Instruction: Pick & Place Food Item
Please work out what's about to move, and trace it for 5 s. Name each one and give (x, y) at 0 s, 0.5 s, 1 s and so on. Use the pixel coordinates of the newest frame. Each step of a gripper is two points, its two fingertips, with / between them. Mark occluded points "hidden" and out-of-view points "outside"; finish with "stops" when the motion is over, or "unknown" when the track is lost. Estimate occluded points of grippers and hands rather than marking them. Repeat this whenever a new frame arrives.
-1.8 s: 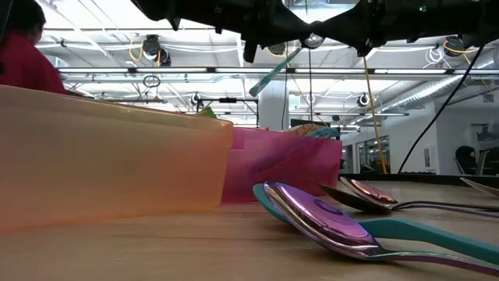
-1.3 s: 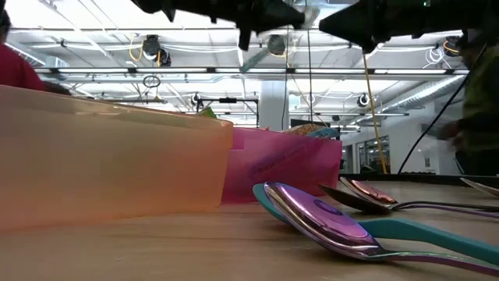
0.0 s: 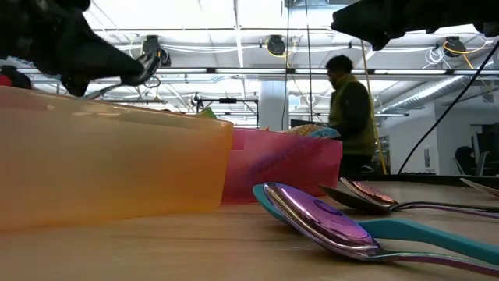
large silver spoon: (490, 188) (490, 188) (490, 188) (490, 188) (490, 188) (490, 188) (490, 188) (488, 187) (444, 107) (371, 60) (329, 58)
robot's left gripper: (143, 67)/(143, 67) (134, 143)/(134, 142) (143, 153)/(145, 148) (169, 76)/(165, 52) (180, 51)/(176, 29) (180, 53)/(177, 31) (181, 59)/(182, 39) (182, 61)/(183, 42) (183, 54)/(184, 35) (208, 4)/outside (272, 2)/outside
robot's right gripper: (332, 26)/(331, 33) (333, 29)/(331, 35) (333, 30)/(332, 37) outside/(336, 1) outside/(346, 1) outside outside outside (431, 122)/(431, 122) (344, 6)/(344, 6) (314, 53)/(314, 53)

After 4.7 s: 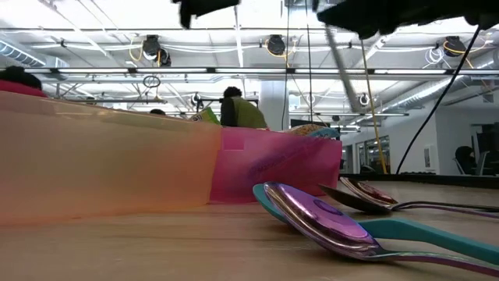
large silver spoon: (337, 55) (324, 60) (321, 62) (281, 56) (241, 51) (201, 45) (164, 60) (128, 74) (98, 86) hidden hidden
robot's left gripper: outside (286, 13)/(307, 0) (295, 21)/(312, 9) (301, 24)/(306, 20) (279, 15)/(279, 15) (200, 6)/(200, 5) (94, 53)/(94, 53) (104, 71)/(101, 69) (117, 77)/(107, 70) (126, 73)/(114, 63) (192, 26)/(185, 10)
robot's right gripper: (318, 27)/(318, 27) (314, 51)/(314, 51) (310, 52)/(310, 52) (309, 51)/(309, 51) (309, 38)/(314, 38) (330, 20)/(336, 24) (330, 28)/(336, 31) (330, 30)/(336, 33) (330, 30)/(336, 33) (330, 30)/(336, 33) (371, 5)/(365, 16)

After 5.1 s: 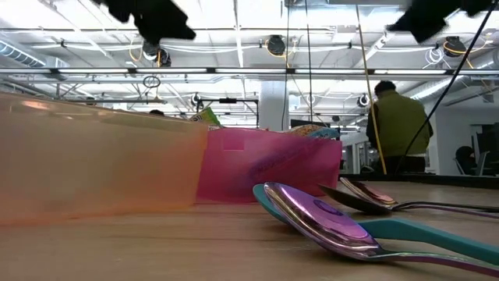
small purple spoon: hidden hidden hidden hidden hidden (349, 55) (272, 57) (271, 60) (272, 65) (260, 67) (181, 72)
robot's left gripper: (197, 35)/(189, 20) (209, 63)/(208, 50) (215, 56)/(216, 42) (215, 55)/(216, 42) (216, 54)/(217, 40) (218, 49)/(222, 34) (225, 22)/outside (254, 42)/(267, 26) (259, 40)/(268, 31) (259, 43)/(260, 43) (197, 47)/(197, 46)
robot's right gripper: (395, 23)/(384, 35) outside outside outside outside (341, 61)/(341, 61) (270, 62)/(270, 62) (268, 65)/(268, 65) (268, 70)/(268, 70) (268, 70)/(269, 70) (299, 46)/(308, 49)

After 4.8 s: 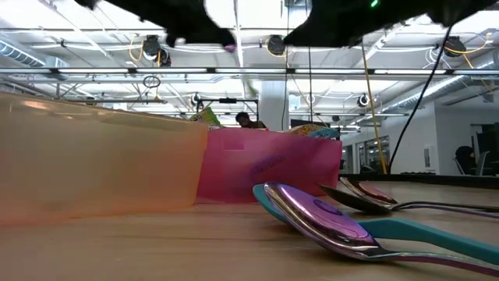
small purple spoon: (240, 66) (92, 80) hidden hidden hidden hidden hidden hidden hidden hidden hidden
black spoon: (409, 203) (409, 203) (409, 203) (409, 203) (409, 203) (409, 203) (409, 203) (409, 203) (401, 202) (392, 126) (354, 72)
iridescent rose-gold spoon: (418, 202) (418, 202) (418, 202) (418, 202) (418, 202) (418, 202) (418, 202) (418, 202) (417, 203) (435, 202) (448, 201)
robot's left gripper: (234, 40)/(234, 39) (124, 60)/(124, 60) (70, 118)/(69, 117) (67, 134)/(66, 134) (82, 132)/(77, 134) (103, 128)/(97, 129) (129, 118)/(125, 116) (157, 101)/(157, 96) (164, 96)/(164, 90) (167, 94)/(167, 89) (211, 42)/(217, 29)
robot's right gripper: (284, 52)/(291, 52) (309, 55)/(319, 60) (306, 55)/(315, 61) (306, 56)/(315, 61) (306, 56)/(315, 61) (301, 45)/(305, 56) (385, 101)/(361, 117) (441, 228)/(410, 220) (434, 255)/(432, 254) (426, 182)/(426, 182) (324, 55)/(324, 55)

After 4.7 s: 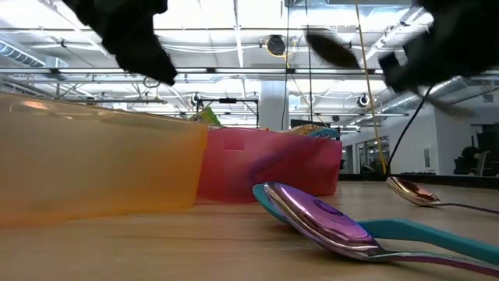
black spoon: (387, 75) (332, 71) (295, 68) (294, 68) (293, 66) (290, 63) (239, 55) (173, 73) (116, 94) hidden hidden
robot's left gripper: (176, 85)/(178, 78) (221, 24)/(228, 8) (249, 44)/(262, 28) (253, 59)/(269, 40) (262, 49)/(267, 41) (264, 46)/(265, 45) (234, 37)/(234, 37) (146, 26)/(145, 25) (115, 81)/(115, 79) (126, 109)/(128, 103) (138, 122)/(145, 109)
robot's right gripper: (393, 109)/(392, 109) (308, 62)/(308, 62) (298, 84)/(298, 84) (294, 76)/(294, 76) (292, 75)/(292, 75) (287, 68)/(287, 68) (297, 53)/(302, 54) (304, 53)/(309, 53) stops

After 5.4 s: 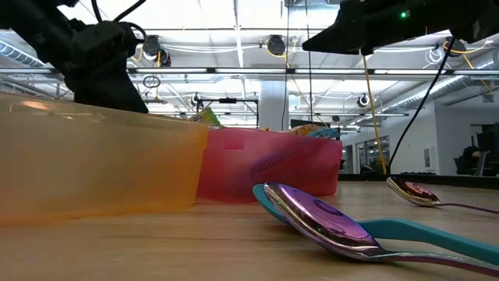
iridescent rose-gold spoon: (448, 201) (448, 201) (448, 201) (448, 201) (448, 201) (445, 172) (379, 93) (317, 62) (288, 75) stops
robot's left gripper: (144, 124)/(150, 114) (155, 121)/(163, 112) (160, 118)/(169, 108) (163, 114)/(172, 103) (164, 114)/(173, 102) (164, 114)/(173, 102) (185, 84)/(193, 68) (223, 20)/outside (275, 37)/(287, 14) (284, 45)/(295, 30) (287, 41)/(290, 37)
robot's right gripper: (304, 55)/(309, 56) (303, 52)/(306, 56) (380, 140)/(376, 149) (412, 182)/(404, 192) (419, 212)/(409, 222) (413, 214)/(412, 215) (365, 42)/(365, 42) (293, 32)/(293, 32) (285, 47)/(285, 47) stops

